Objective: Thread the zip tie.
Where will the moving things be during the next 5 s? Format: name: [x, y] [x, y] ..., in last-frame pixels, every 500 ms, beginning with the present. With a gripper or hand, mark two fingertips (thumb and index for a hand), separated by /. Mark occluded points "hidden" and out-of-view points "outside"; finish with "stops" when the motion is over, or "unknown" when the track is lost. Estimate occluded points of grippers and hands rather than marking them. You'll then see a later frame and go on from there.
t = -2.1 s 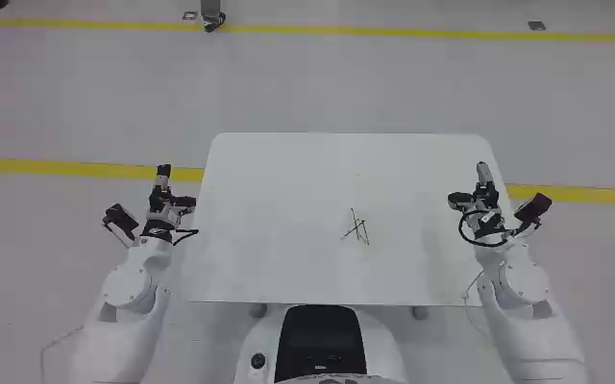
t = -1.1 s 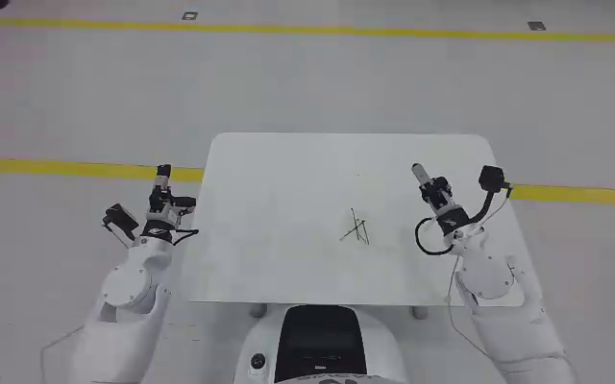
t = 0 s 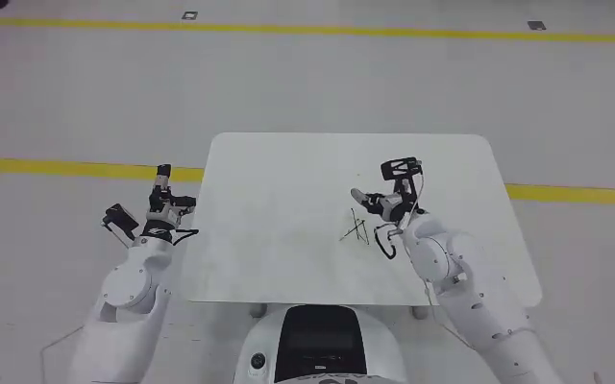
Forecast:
robot's right gripper: [348, 193]/[397, 184] [340, 201]/[388, 190] [330, 226]/[374, 201] [330, 234]/[372, 208] [328, 240]/[368, 215] [326, 239]/[367, 216] [326, 239]/[367, 217] [328, 238]/[370, 217] [333, 233]/[370, 216] [348, 226]/[361, 220] [347, 223]/[359, 219]

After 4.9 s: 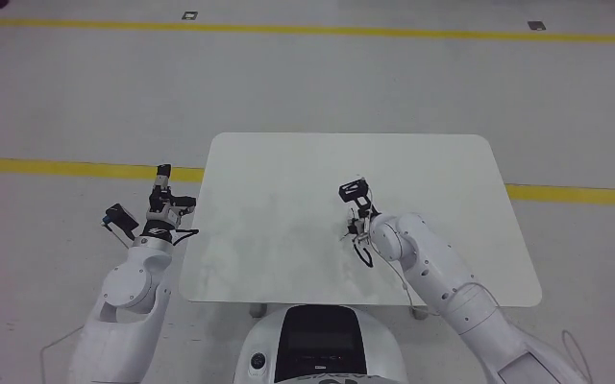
black zip tie: [356, 224] [356, 224] [356, 224] [355, 224] [353, 224] [350, 220] [344, 211] [339, 200] [338, 192] [336, 185] [321, 190]
robot's left gripper: [186, 199]/[163, 166] [186, 199]/[163, 166] [186, 199]/[163, 166] [186, 199]/[163, 166] [186, 199]/[163, 166] [186, 199]/[163, 166] [186, 199]/[163, 166] [186, 199]/[163, 166] [186, 199]/[163, 166] [186, 199]/[163, 166] [189, 203]/[176, 168]
robot's right gripper: [347, 224]/[359, 219] [348, 223]/[357, 220] [349, 223]/[356, 220] [349, 224]/[356, 221] [352, 220]/[352, 220] [345, 216]/[346, 216] [343, 215]/[343, 215] [334, 196]/[334, 196] [333, 185]/[333, 185] [335, 181]/[335, 181] [320, 185]/[320, 186]

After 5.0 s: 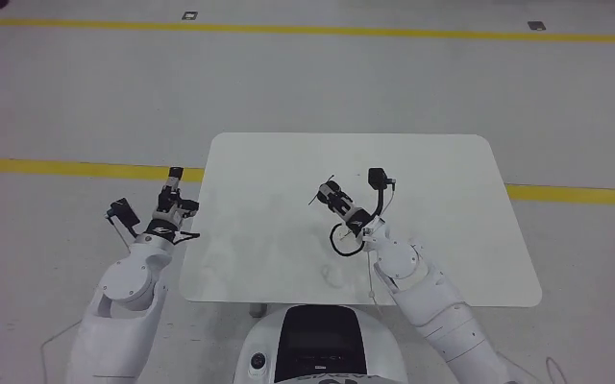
black zip tie: [321, 190] [315, 190] [315, 190] [315, 190] [309, 191] [308, 191] [306, 192] [303, 195] stops
robot's left gripper: [189, 203]/[176, 168] [219, 215]/[216, 181] [218, 214]/[214, 180] [218, 214]/[214, 180] [251, 221]/[261, 193] [261, 225]/[275, 200] [279, 222]/[287, 201] [287, 223]/[286, 200] [290, 217]/[288, 195] [290, 214]/[288, 192] [293, 213]/[292, 195]
robot's right gripper: [320, 185]/[320, 186] [314, 186]/[314, 186] [314, 186]/[314, 186] [314, 186]/[314, 186] [308, 188]/[309, 188] [306, 188]/[306, 189] [307, 186]/[307, 186] [305, 190]/[305, 190] stops

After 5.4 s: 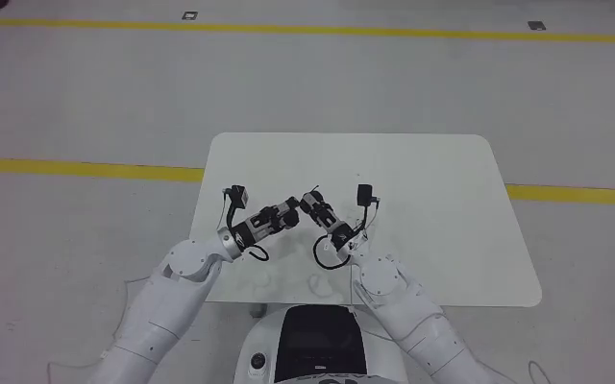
black zip tie: [303, 200] [301, 200] [300, 201] [294, 203] [285, 205] [279, 212] [278, 225] [285, 233] [289, 231] stops
robot's left gripper: [295, 212]/[295, 200] [297, 210]/[297, 204] [296, 208]/[296, 204] [292, 205]/[292, 205] [279, 209]/[279, 208] [274, 214]/[274, 213] [271, 228]/[271, 227] [277, 235]/[277, 235] stops
robot's right gripper: [304, 194]/[304, 194] [302, 195]/[302, 195] [302, 195]/[302, 195] [302, 195]/[303, 197] [307, 194]/[314, 209] [320, 194]/[318, 217] [316, 202]/[310, 229] [319, 206]/[305, 238] [316, 202]/[304, 235] [316, 202]/[305, 235] [315, 207]/[306, 235]

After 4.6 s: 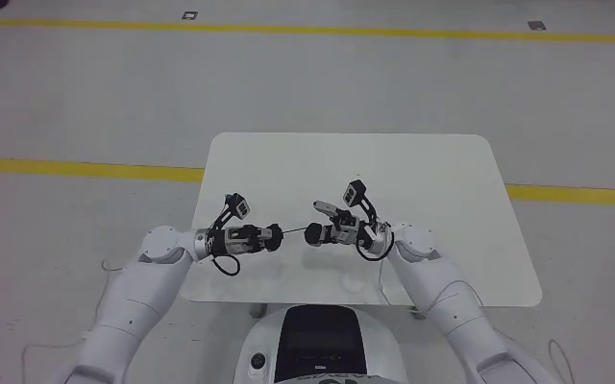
black zip tie: [291, 230] [290, 231] [289, 231] [288, 231] [288, 232] [290, 232] [290, 231] [285, 233] [280, 233] stops
robot's left gripper: [282, 234]/[282, 234] [280, 235]/[280, 235] [280, 235]/[280, 235] [280, 235]/[280, 235] [280, 235]/[280, 235] [280, 235]/[280, 235] [278, 248]/[268, 222] [282, 250]/[272, 224] [287, 252]/[277, 225] stops
robot's right gripper: [317, 202]/[306, 234] [312, 209]/[304, 234] [304, 218]/[302, 228] [304, 225]/[303, 231] [304, 229]/[303, 231] [304, 228]/[304, 229] [306, 223]/[306, 223] [300, 227]/[300, 227] [294, 227]/[294, 227] [293, 225]/[293, 226] [288, 231]/[288, 231]

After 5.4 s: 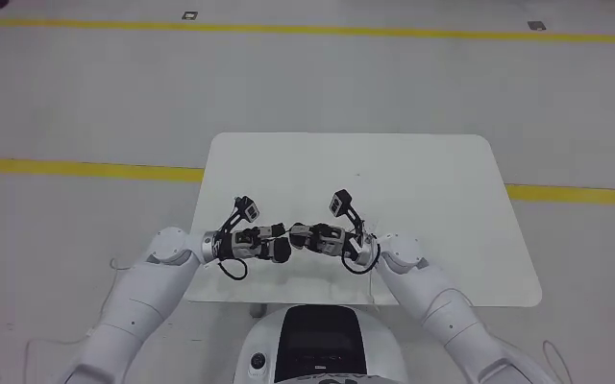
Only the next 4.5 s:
robot's left gripper: [289, 251]/[279, 227] [292, 245]/[286, 231] [291, 241]/[289, 233] [291, 238]/[290, 235] [290, 237]/[290, 237] [285, 237]/[285, 237] [278, 239]/[277, 239] stops
robot's right gripper: [289, 230]/[289, 230] [292, 237]/[292, 237] [292, 238]/[292, 238] [292, 238]/[292, 239] [292, 240]/[292, 240] [304, 224]/[299, 250] [318, 219]/[304, 255] [302, 225]/[294, 249] [292, 238]/[290, 244] [289, 240]/[288, 245]

